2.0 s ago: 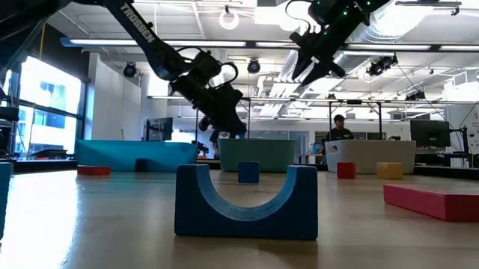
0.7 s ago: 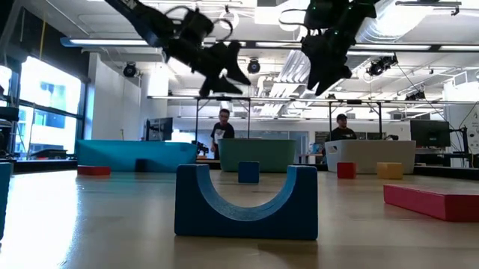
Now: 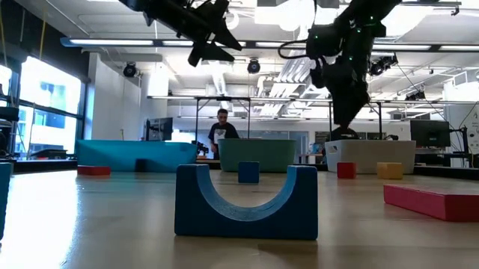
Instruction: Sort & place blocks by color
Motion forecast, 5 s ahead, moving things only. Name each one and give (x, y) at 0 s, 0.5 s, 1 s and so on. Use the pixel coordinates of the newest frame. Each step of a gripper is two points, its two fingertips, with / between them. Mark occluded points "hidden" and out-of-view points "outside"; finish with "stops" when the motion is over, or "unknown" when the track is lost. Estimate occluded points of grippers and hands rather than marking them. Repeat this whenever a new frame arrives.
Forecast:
red cube: (346, 170) (346, 170) (346, 170) (346, 170) (346, 170) (335, 160) (316, 144) (293, 117) (266, 70) (258, 43) (255, 19)
robot's left gripper: (233, 58)/(240, 50) (233, 59)/(240, 50) (232, 60)/(239, 51) (232, 60)/(239, 51) (232, 60)/(239, 51) (232, 60)/(239, 52) (231, 61)/(239, 53) (231, 65)/(238, 54) (229, 64)/(236, 50) (236, 51)/(239, 36) (240, 31)/(236, 17)
robot's right gripper: (337, 125)/(343, 129) (343, 150)/(346, 152) (346, 162)/(348, 162) (340, 164)/(344, 163) (346, 177)/(349, 176) (346, 177)/(349, 176) (332, 166)/(335, 167) (290, 121)/(293, 123) (263, 77)/(265, 78) (251, 48)/(253, 52) (251, 18)/(253, 27)

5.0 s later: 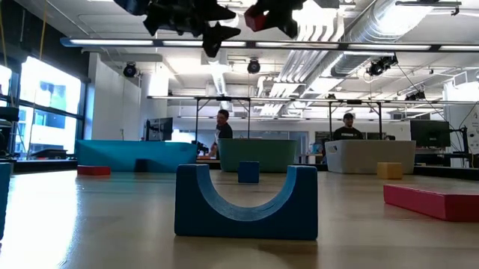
red cube: (255, 19) (254, 16) (259, 4) (255, 6) (254, 6) (252, 10) (239, 31) (210, 65) (181, 98) hidden hidden
robot's left gripper: (240, 31)/(236, 17) (250, 17)/(242, 10) (256, 8)/(247, 4) (261, 5)/(252, 4) (260, 5)/(253, 4) (259, 5)/(254, 5) (250, 39)/(246, 41) (217, 82)/(217, 82) (176, 106)/(180, 106) (169, 129)/(173, 129) (171, 141)/(176, 141)
robot's right gripper: (251, 18)/(253, 27) (252, 11)/(253, 23) outside/(257, 10) outside/(256, 12) outside/(252, 11) outside/(251, 15) (248, 8)/(252, 34) (273, 59)/(281, 75) (306, 84)/(319, 91) (323, 107)/(336, 111) (362, 137)/(376, 135)

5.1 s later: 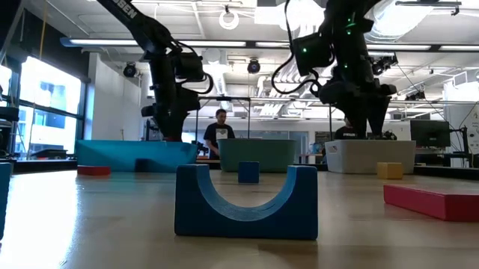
yellow block: (390, 170) (390, 170) (390, 170) (390, 170) (390, 170) (390, 170) (349, 134) (347, 130) hidden hidden hidden
robot's left gripper: (170, 141)/(176, 141) (168, 141)/(178, 142) (168, 141)/(178, 142) (169, 141)/(179, 141) (171, 140)/(180, 141) (174, 139)/(183, 140) (174, 139)/(184, 140) (175, 139)/(185, 140) (181, 139)/(191, 139) (202, 123)/(211, 122) (213, 116)/(223, 110)
robot's right gripper: (363, 138)/(377, 135) (363, 137)/(377, 134) (385, 155)/(399, 151) (379, 163)/(395, 159) (382, 172)/(398, 169) (386, 172)/(393, 171) (341, 136)/(346, 136) (344, 123)/(349, 122) (362, 144)/(367, 143) (360, 145)/(369, 143) (349, 131)/(360, 131)

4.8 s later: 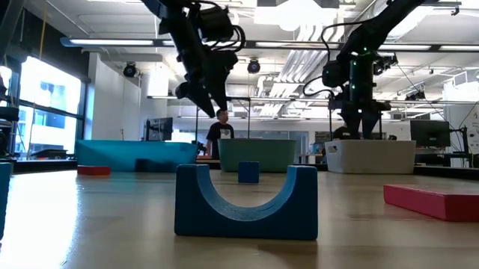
blue arch block: (246, 203) (246, 203) (246, 203) (246, 203) (246, 203) (246, 203) (246, 203) (246, 203) (246, 203) (274, 173) (297, 138)
robot's left gripper: (214, 116)/(224, 111) (203, 116)/(212, 109) (203, 98)/(202, 85) (220, 51)/(210, 17) (241, 70)/(239, 40) (237, 133)/(230, 123) (241, 145)/(233, 139) (248, 179)/(241, 184) (243, 223)/(233, 245) (265, 217)/(263, 223) (294, 149)/(297, 148)
robot's right gripper: (354, 140)/(365, 140) (338, 115)/(350, 117) (330, 107)/(343, 110) (317, 102)/(331, 106) (313, 100)/(325, 105) (313, 100)/(325, 105) (313, 101)/(326, 105) (313, 101)/(326, 105) stops

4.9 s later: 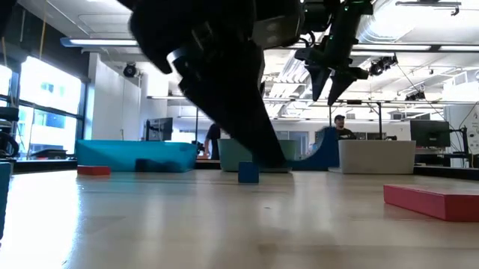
blue arch block: (296, 149) (299, 92) (258, 105) (252, 113) (246, 122) hidden hidden hidden hidden hidden hidden
long red block: (437, 203) (437, 203) (437, 203) (437, 203) (437, 203) (437, 203) (437, 203) (437, 203) (446, 198) (457, 192) (455, 194)
robot's left gripper: (287, 167)/(289, 168) (288, 106)/(291, 104) (252, 110)/(256, 110) (236, 115)/(239, 114) (238, 126)/(241, 126) (236, 126)/(241, 126) (227, 116)/(231, 113) (221, 88)/(224, 84) stops
robot's right gripper: (315, 102)/(329, 105) (318, 103)/(330, 106) (316, 103)/(328, 106) (297, 95)/(310, 101) (291, 86)/(306, 96) (292, 71)/(313, 82) (306, 63)/(336, 76) (346, 96)/(390, 106) (384, 145)/(439, 151) (410, 195)/(476, 201) (456, 215)/outside

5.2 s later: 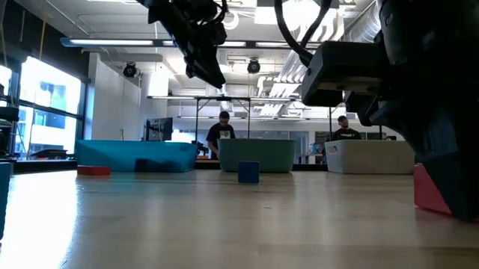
long red block: (452, 192) (314, 151) (242, 123) (243, 111) (242, 103) (239, 98) (234, 84) (231, 76) (232, 78) (219, 90) (185, 111)
robot's left gripper: (221, 87)/(223, 83) (216, 90)/(219, 87) (201, 98)/(204, 95) (201, 96)/(204, 92) (209, 89)/(211, 80) (224, 81)/(223, 71) (225, 80)/(225, 69) (231, 75)/(232, 66) (230, 75)/(230, 73) (223, 82)/(224, 80) (182, 107)/(183, 107)
robot's right gripper: (472, 214)/outside (309, 162)/(316, 164) (240, 130)/(243, 132) (238, 111)/(240, 113) (244, 108)/(244, 110) (242, 104)/(241, 106) (229, 83)/(229, 85) (231, 81)/(230, 83) (231, 83)/(230, 85) (233, 88)/(233, 94) (233, 89)/(236, 99)

